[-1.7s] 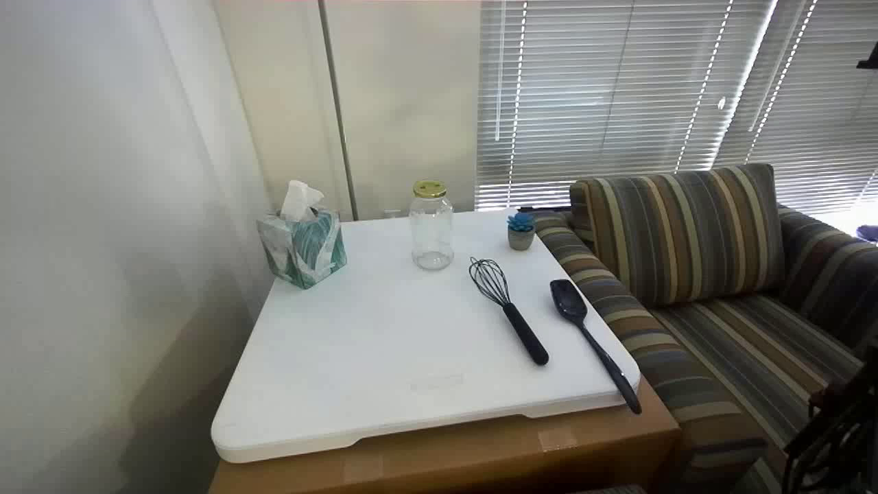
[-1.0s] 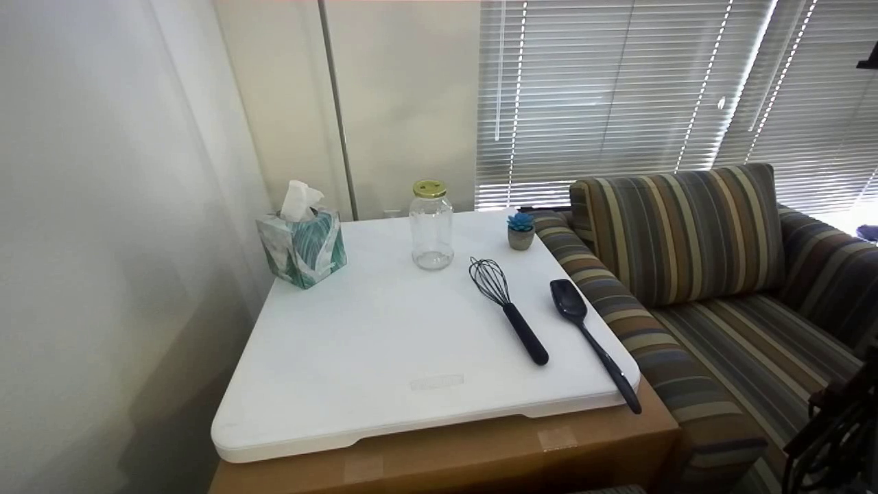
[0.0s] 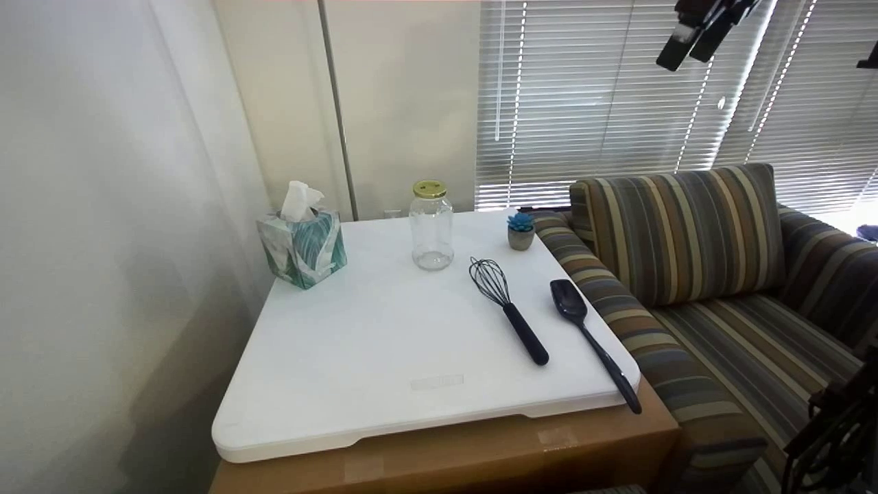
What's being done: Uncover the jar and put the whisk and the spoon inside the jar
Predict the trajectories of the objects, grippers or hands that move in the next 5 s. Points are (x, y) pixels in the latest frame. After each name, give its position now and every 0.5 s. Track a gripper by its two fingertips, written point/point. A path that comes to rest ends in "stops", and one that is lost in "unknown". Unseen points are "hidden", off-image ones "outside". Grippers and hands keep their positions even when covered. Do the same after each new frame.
gripper: (694, 53)/(666, 62) (694, 45)/(667, 53) (616, 42)/(602, 45) (540, 79)/(532, 84) (535, 82)/(527, 88) (537, 114)/(537, 120) (502, 118)/(500, 128) (477, 136)/(466, 148) (470, 136)/(456, 148) (457, 142)/(443, 155) (445, 158)/(430, 174)

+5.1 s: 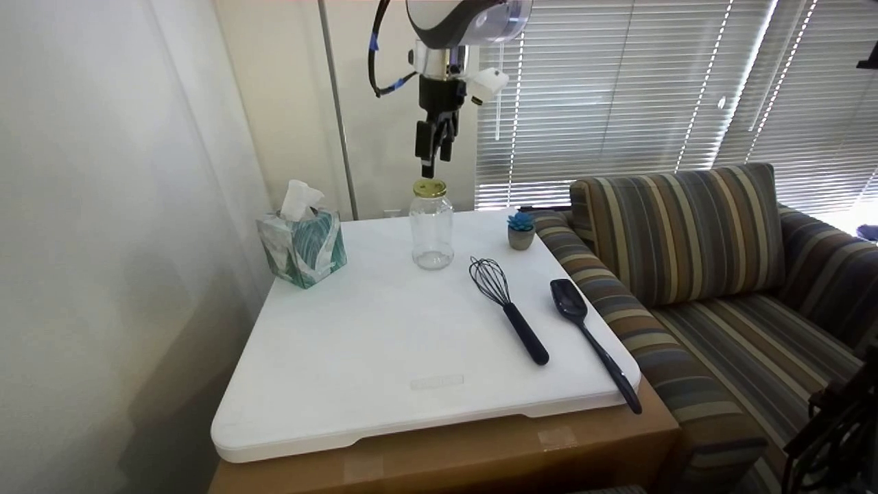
gold jar lid: (429, 189) (429, 189) (429, 189) (428, 190) (427, 190) (426, 187) (412, 176) (398, 172) (396, 196) (394, 221) (398, 248)
gripper: (445, 161)/(430, 178) (439, 168)/(423, 184) (439, 182)/(424, 198) (438, 184)/(423, 200) (436, 187)/(424, 199) (435, 183)/(424, 196) (427, 172)/(416, 185) (400, 162)/(392, 176) (380, 168)/(373, 182) (390, 204)/(382, 220) (408, 248)/(401, 265)

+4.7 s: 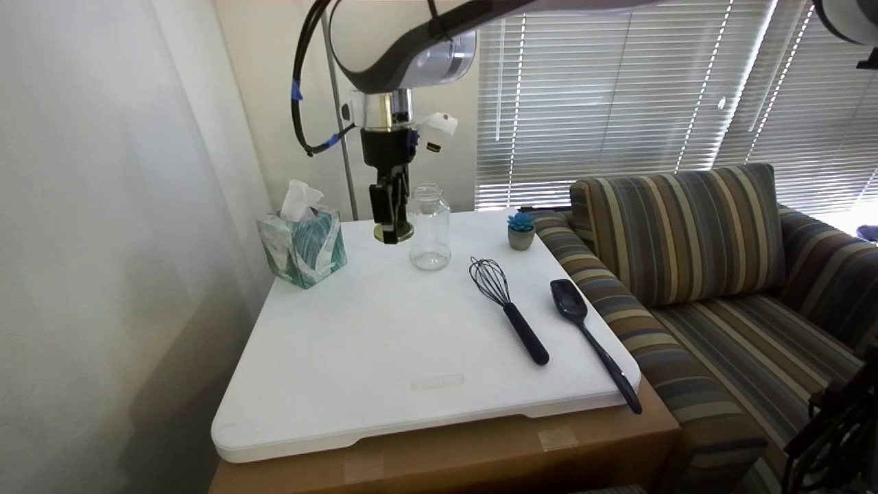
gold jar lid: (394, 232) (403, 263) (412, 294) (405, 305) (404, 320) (403, 327) stops
gripper: (401, 226)/(393, 242) (413, 263)/(405, 281) (419, 285)/(411, 305) (411, 292)/(398, 314) (414, 311)/(399, 334) (416, 311)/(397, 339) (409, 290)/(389, 318) (411, 224)/(392, 244) (428, 171)/(407, 178) (445, 169)/(421, 183) (443, 170)/(419, 184)

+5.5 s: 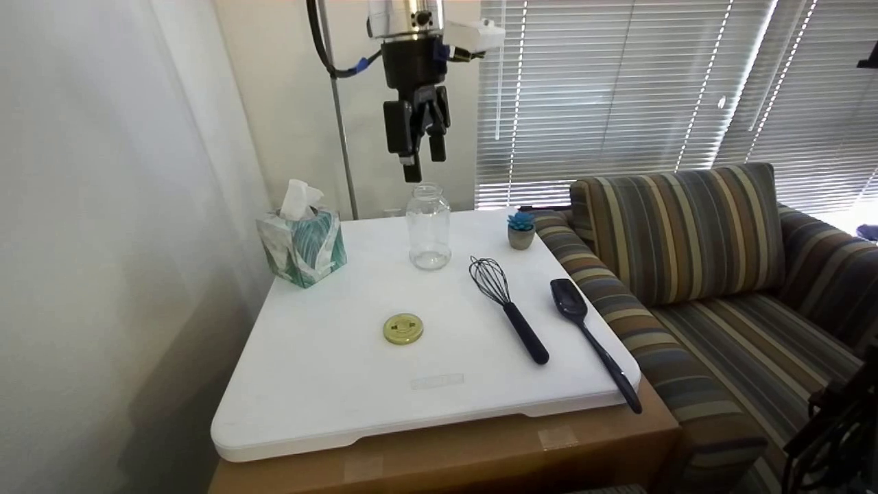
gripper: (437, 162)/(415, 181) (434, 170)/(402, 196) (471, 184)/(425, 210) (525, 232)/(475, 254) (549, 266)/(499, 287) (549, 287)/(500, 303) (541, 297)/(495, 307) (527, 288)/(483, 296) (516, 286)/(474, 293) (511, 275)/(471, 282) (508, 274)/(467, 281)

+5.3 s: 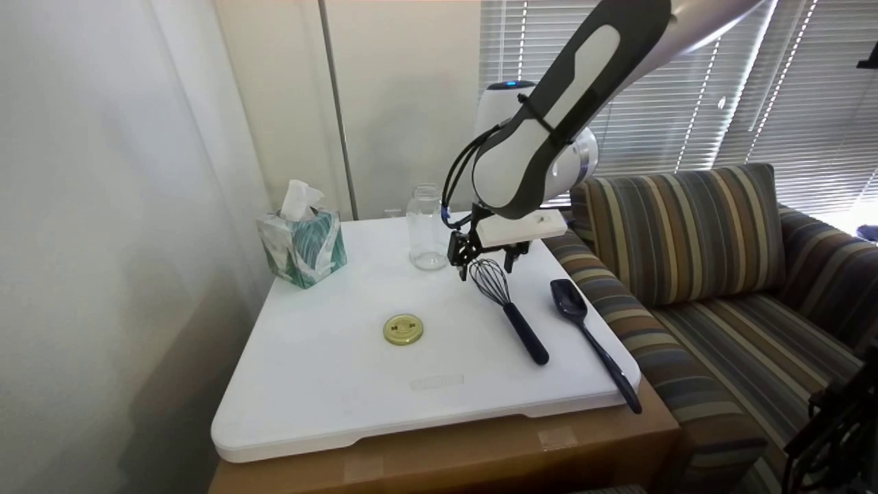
black whisk: (508, 307) (508, 307) (508, 307) (507, 307) (504, 306) (499, 304) (496, 298) (502, 274) (506, 235) (509, 195) (513, 162)
gripper: (505, 270)/(465, 278) (503, 268)/(463, 277) (502, 264)/(462, 273) (496, 267)/(467, 274) (489, 267)/(472, 271) (478, 262)/(476, 262) (477, 253)/(475, 254) (485, 228)/(483, 229) (500, 190)/(498, 191) (504, 140)/(502, 140) (520, 90)/(518, 90)

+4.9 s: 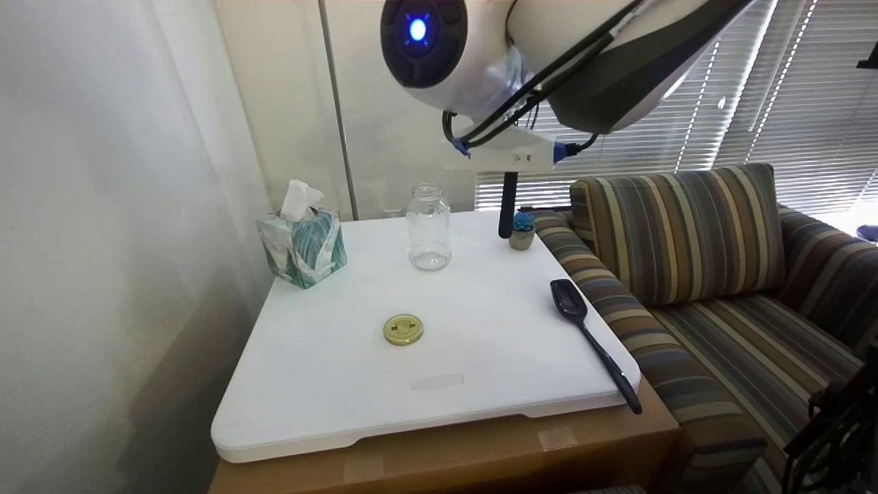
black whisk: (512, 166) (517, 152) (519, 154) (501, 121) (469, 94) (441, 89) (430, 95) (431, 112) (432, 132) (433, 152) hidden
gripper: (516, 99)/(513, 99) (525, 75)/(523, 75) (526, 78)/(524, 78) (505, 40)/(502, 40) (477, 27)/(475, 27) (448, 27)/(446, 26) (438, 34)/(435, 34) (441, 50)/(439, 49) (445, 62)/(443, 61) (442, 98)/(440, 98) (440, 143)/(438, 143)

